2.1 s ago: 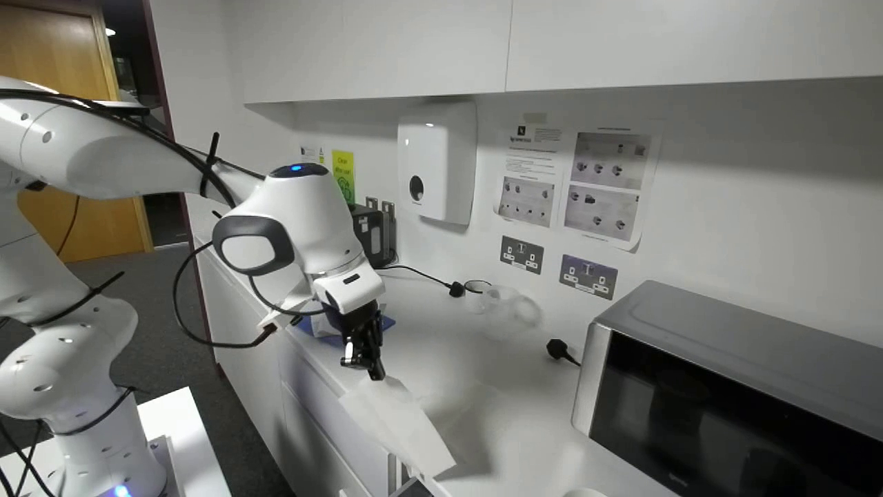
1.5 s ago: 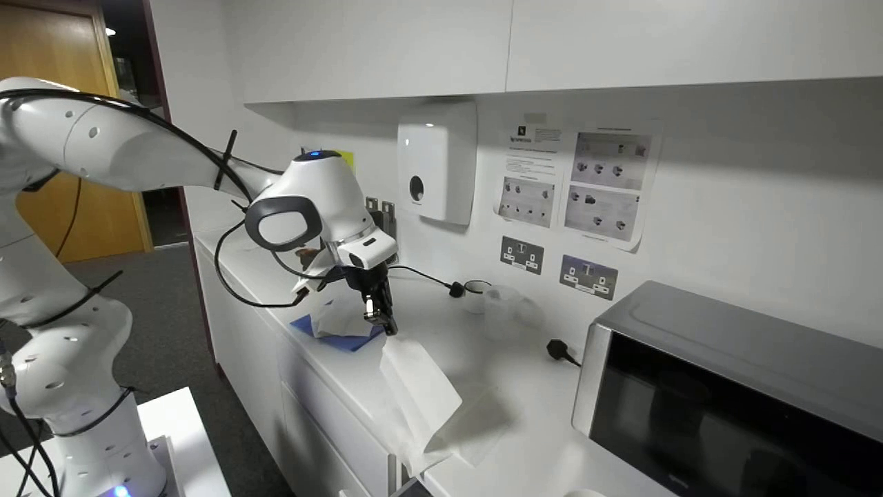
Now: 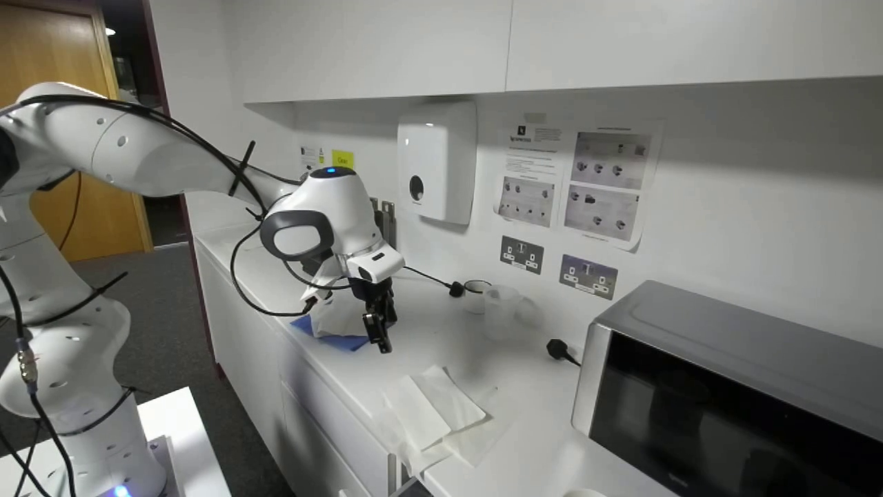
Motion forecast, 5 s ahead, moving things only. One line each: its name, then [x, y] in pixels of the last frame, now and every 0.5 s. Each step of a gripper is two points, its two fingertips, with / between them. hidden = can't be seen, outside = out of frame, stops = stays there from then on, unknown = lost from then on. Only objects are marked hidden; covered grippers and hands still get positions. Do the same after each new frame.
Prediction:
gripper: [388, 352]/[393, 323] [378, 300]/[374, 279] [365, 281]/[353, 267] [361, 288]/[340, 279] [357, 295]/[330, 289] [356, 300]/[329, 293] [348, 305]/[322, 297] [336, 309]/[309, 302] [335, 315]/[307, 311] [336, 320]/[307, 318] [334, 325]/[305, 323]

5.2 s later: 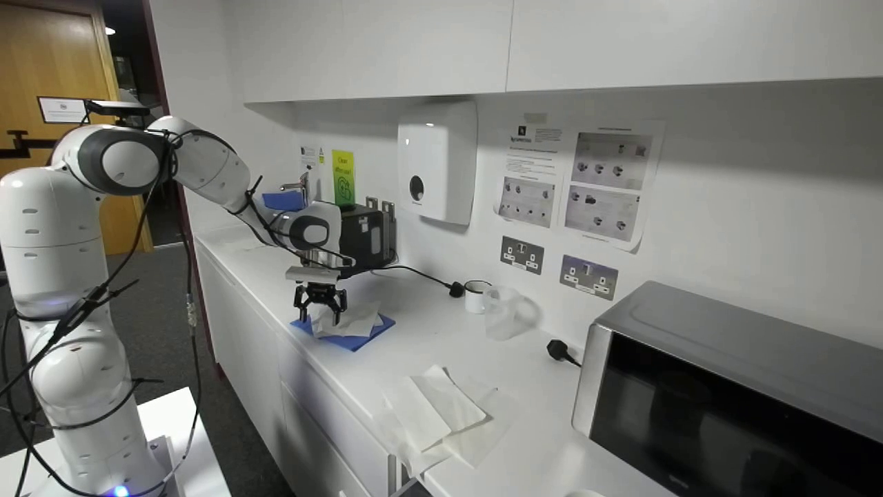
white paper towel: [345, 319] [345, 319] [342, 319] [343, 318] [347, 318] [352, 319] [360, 321] [367, 322] [368, 323] [376, 332] [391, 358]
gripper: [335, 326]/[306, 323] [329, 329]/[312, 327] [321, 329]/[320, 329] [327, 321]/[327, 321] [332, 309]/[331, 309] [334, 310]/[334, 309] [334, 311]/[334, 311] [333, 310]/[333, 310] [334, 311]/[334, 311] [342, 322]/[342, 321] [352, 333]/[352, 333]

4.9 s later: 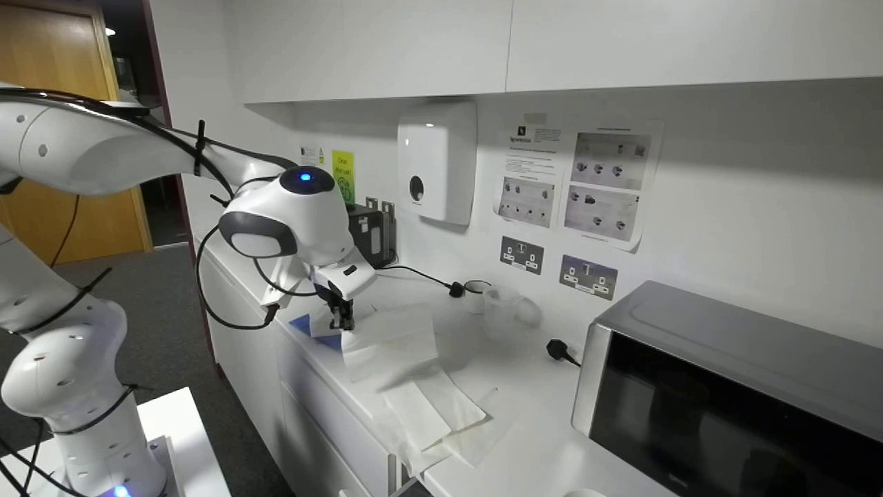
white paper towel: [389, 347] [396, 387] [402, 414] [402, 410] [404, 397] stops
gripper: [350, 330]/[350, 330] [356, 353]/[357, 353] [359, 385]/[359, 385] [368, 377]/[368, 376] [378, 356]/[378, 356] [379, 357]/[382, 349] [377, 350]/[385, 324] [359, 314]/[361, 284] [335, 299]/[326, 277] [321, 301]/[302, 284] [321, 302]/[297, 289]

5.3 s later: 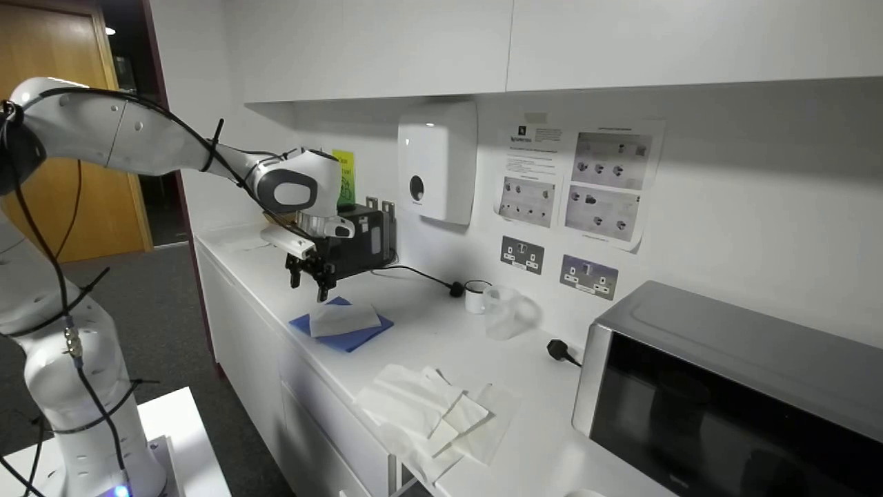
gripper: [321, 302]/[297, 289] [318, 302]/[291, 291] [311, 294]/[278, 289] [310, 286]/[277, 285] [313, 286]/[283, 287] [312, 298]/[283, 299] [318, 305]/[289, 309] [322, 312]/[294, 317] [327, 312]/[300, 317] [329, 317]/[302, 321] [332, 321]/[306, 326]

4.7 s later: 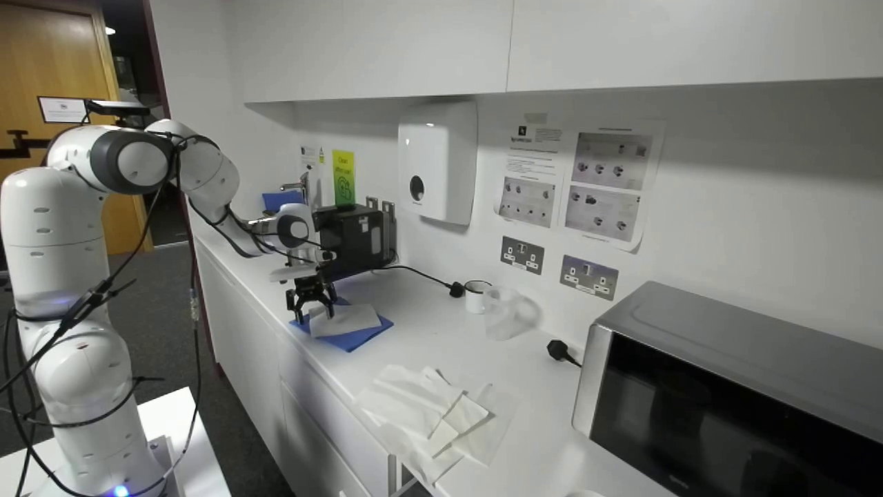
white paper towel: [344, 320] [345, 320] [345, 320] [347, 320] [349, 320] [349, 319] [349, 318] [349, 305] [353, 307] [357, 311] [362, 315]
gripper: [330, 319]/[303, 323] [333, 320]/[306, 326] [334, 318]/[308, 323] [336, 317]/[310, 323] [332, 324]/[319, 326] [325, 327]/[325, 327] [325, 324]/[325, 324] [329, 301]/[329, 301] [335, 297]/[335, 297] [339, 305]/[339, 305] [343, 308]/[342, 308]

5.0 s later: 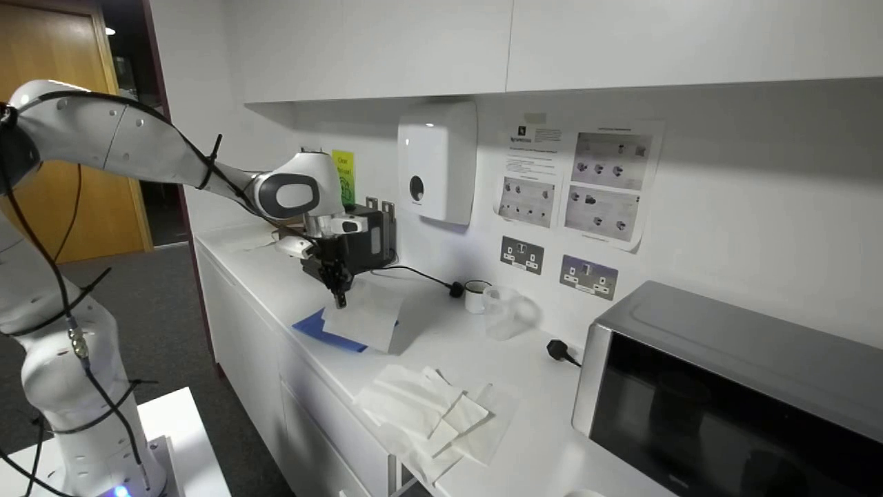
white paper towel: [362, 315] [369, 322] [364, 347] [359, 347] [353, 348] [352, 347] [354, 349] [365, 357] [383, 368] [405, 375] [420, 379]
gripper: [343, 308]/[342, 308] [347, 311]/[347, 311] [337, 328]/[337, 328] [330, 338]/[330, 338] [329, 330]/[328, 330] [328, 330]/[328, 330] [329, 330]/[328, 331] [337, 339]/[337, 339] [352, 347]/[352, 347] [373, 349]/[373, 349] [389, 356]/[389, 356]

